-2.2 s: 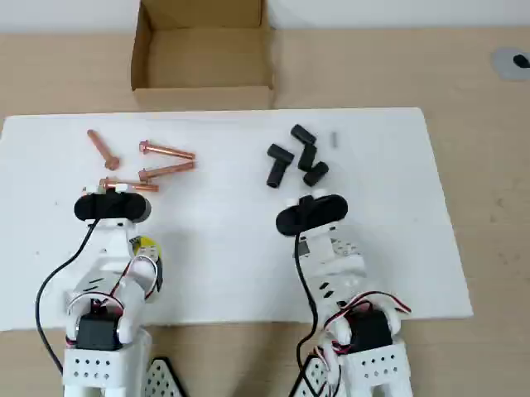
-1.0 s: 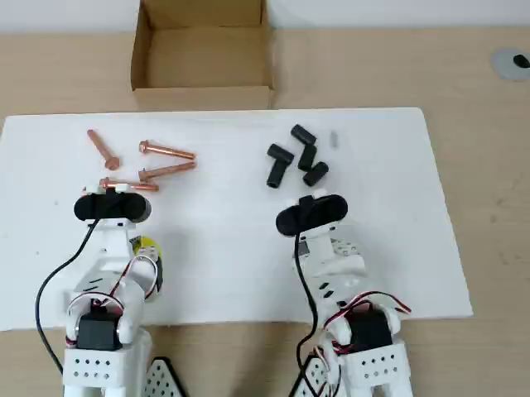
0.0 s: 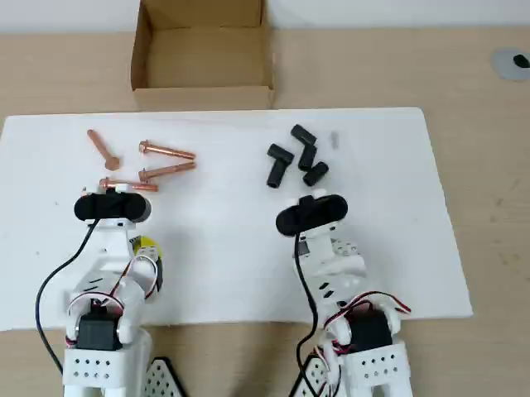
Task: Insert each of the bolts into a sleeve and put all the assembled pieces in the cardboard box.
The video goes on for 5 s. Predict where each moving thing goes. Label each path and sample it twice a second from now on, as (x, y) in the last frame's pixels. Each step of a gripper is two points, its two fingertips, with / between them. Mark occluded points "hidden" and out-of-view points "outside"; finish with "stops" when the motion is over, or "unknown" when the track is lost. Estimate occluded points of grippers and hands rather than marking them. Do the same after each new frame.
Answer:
left gripper: (126, 233)/(136, 235) (128, 233)/(138, 235) (127, 233)/(137, 235) (107, 224)/(117, 224) (84, 214)/(93, 213) (88, 215)/(97, 210) (81, 219)/(93, 209) (76, 221)/(91, 205) (76, 215)/(95, 190) (80, 213)/(99, 187) (84, 213)/(103, 187)
right gripper: (310, 237)/(319, 234) (310, 237)/(319, 234) (309, 237)/(319, 234) (312, 229)/(321, 226) (314, 203)/(324, 199) (308, 185)/(328, 175) (306, 188)/(331, 175) (301, 195)/(329, 180) (284, 188)/(315, 173) (281, 186)/(312, 170) (281, 187)/(312, 169)

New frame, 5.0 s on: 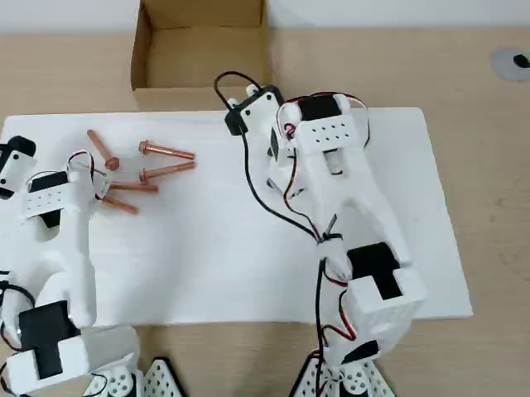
copper bolt: (109, 199) (109, 199) (109, 199) (109, 203) (113, 210) (115, 201) (116, 195) (126, 196) stops
black sleeve: hidden hidden hidden hidden hidden hidden (316, 174) (316, 174) (294, 168) (290, 165) (291, 163)
black sleeve: (277, 174) (277, 174) (277, 174) (277, 174) (277, 174) (277, 174) (277, 174) (277, 174) (274, 172) (264, 170) (252, 167)
black sleeve: (280, 154) (280, 154) (280, 154) (280, 154) (280, 154) (280, 154) (280, 154) (280, 154) (268, 151) (264, 150) (263, 150)
black sleeve: hidden hidden hidden hidden hidden hidden (307, 157) (307, 157) (294, 148) (289, 146) (287, 146)
left gripper: (84, 213)/(103, 187) (91, 209)/(107, 187) (94, 208)/(106, 190) (97, 205)/(105, 196) (99, 208)/(108, 200) (105, 195)/(115, 189) (111, 189)/(123, 184) (121, 190)/(133, 185) stops
right gripper: (281, 187)/(312, 169) (281, 187)/(312, 169) (288, 181)/(319, 164) (297, 180)/(327, 164) (305, 184)/(335, 168) (315, 191)/(346, 178) (335, 206)/(371, 203) (329, 191)/(365, 189) (293, 168)/(328, 172) (283, 150)/(318, 156) (281, 134)/(316, 140)

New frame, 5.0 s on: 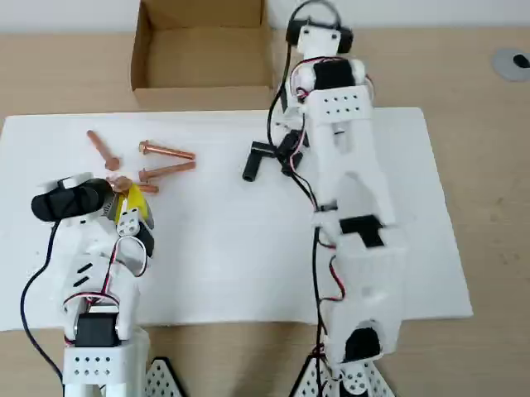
copper bolt: (125, 195) (125, 195) (125, 195) (125, 195) (125, 195) (122, 189) (125, 198) (121, 192) (152, 194) (170, 206) (183, 220)
black sleeve: (291, 163) (292, 161) (292, 161) (294, 165) (298, 167) (307, 143) (314, 174) (263, 199) (202, 230) (191, 238) (193, 240)
left gripper: (120, 190)/(133, 184) (120, 190)/(133, 184) (120, 190)/(133, 184) (120, 190)/(133, 184) (120, 190)/(133, 184) (115, 183)/(128, 175) (118, 194)/(132, 187) (103, 183)/(120, 176) (131, 181)/(151, 175) (151, 191)/(172, 188) (166, 203)/(187, 204)
right gripper: (281, 134)/(316, 140) (279, 155)/(312, 158) (279, 160)/(311, 163) (283, 166)/(307, 168) (289, 168)/(308, 168) (298, 144)/(316, 143) (305, 179)/(323, 172) (256, 206)/(272, 193) (194, 237)/(210, 220) (183, 245)/(199, 227) (186, 247)/(200, 228)

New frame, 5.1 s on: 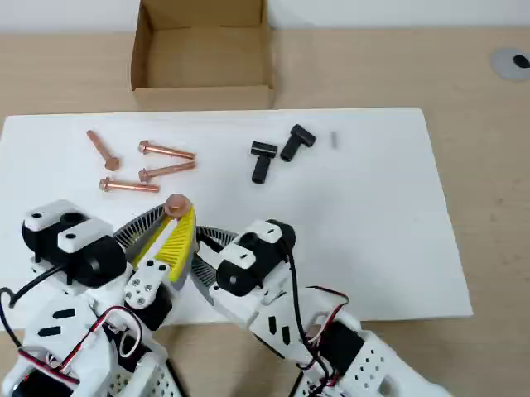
copper bolt: (185, 222) (177, 210) (185, 203) (176, 202) (183, 204) (180, 208) (179, 213) (184, 220) (190, 228) (205, 226) (227, 216)
black sleeve: (194, 241) (192, 239) (193, 240) (191, 239) (192, 241) (192, 241) (191, 241) (194, 240) (196, 239) (209, 233) (229, 222)
left gripper: (169, 205)/(190, 208) (159, 193)/(182, 194) (168, 184)/(189, 185) (158, 182)/(179, 180) (167, 184)/(188, 184) (164, 190)/(184, 189) (161, 194)/(181, 194) (169, 204)/(189, 205) (177, 214)/(196, 216) (165, 219)/(191, 220) (140, 221)/(177, 218)
right gripper: (186, 247)/(200, 228) (184, 247)/(199, 229) (186, 247)/(201, 230) (183, 247)/(199, 229) (185, 249)/(200, 230) (184, 249)/(199, 230) (184, 249)/(199, 230) (187, 248)/(202, 229) (189, 246)/(204, 228) (201, 237)/(217, 220) (220, 223)/(237, 209)

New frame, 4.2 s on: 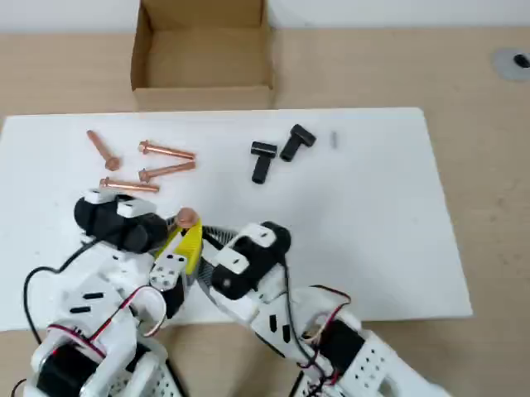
copper bolt: (192, 232) (214, 222) (235, 213) (262, 203) hidden hidden hidden hidden (243, 49) (242, 61) (245, 61)
black sleeve: (197, 239) (217, 228) (237, 218) (262, 207) hidden hidden (225, 35) (234, 40) (244, 52) hidden hidden
left gripper: (180, 218)/(199, 221) (155, 220)/(185, 219) (130, 222)/(171, 218) (112, 218)/(148, 206) (88, 222)/(127, 202) (94, 218)/(135, 204) (107, 212)/(150, 204) (107, 212)/(150, 204) (107, 212)/(150, 204) (105, 212)/(149, 204) (103, 210)/(145, 200)
right gripper: (190, 246)/(205, 227) (209, 232)/(225, 216) (227, 218)/(245, 204) (252, 208)/(271, 200) (241, 146)/(259, 140) (217, 78)/(235, 71) (216, 38)/(234, 31) (224, 43)/(242, 39) (236, 55)/(254, 51) (234, 50)/(267, 46) (241, 57)/(274, 53)

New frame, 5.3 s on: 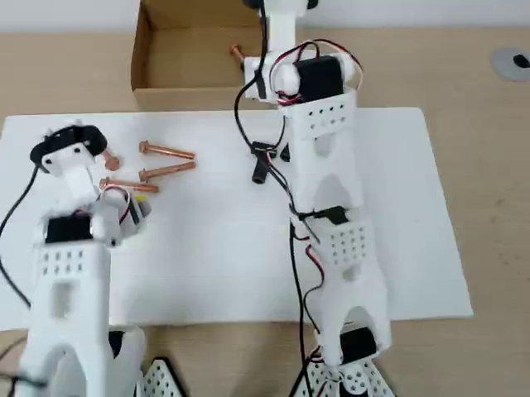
black sleeve: (261, 170) (261, 170) (261, 170) (261, 170) (261, 170) (261, 170) (261, 170) (261, 170) (254, 157) (244, 140) (236, 137)
left gripper: (102, 208)/(141, 197) (100, 204)/(139, 194) (99, 201)/(137, 191) (99, 200)/(137, 190) (99, 201)/(137, 191) (99, 201)/(137, 192) (99, 201)/(137, 192) (99, 201)/(137, 192) (97, 198)/(135, 187) (94, 193)/(132, 181) (89, 186)/(127, 172)
right gripper: (249, 73)/(282, 69) (248, 117)/(280, 113) (246, 161)/(279, 158) (242, 152)/(275, 151) (242, 156)/(275, 154) (243, 160)/(274, 157) (247, 165)/(271, 162) (250, 167)/(269, 164) (244, 157)/(263, 153) (234, 144)/(254, 139) (225, 148)/(247, 138)

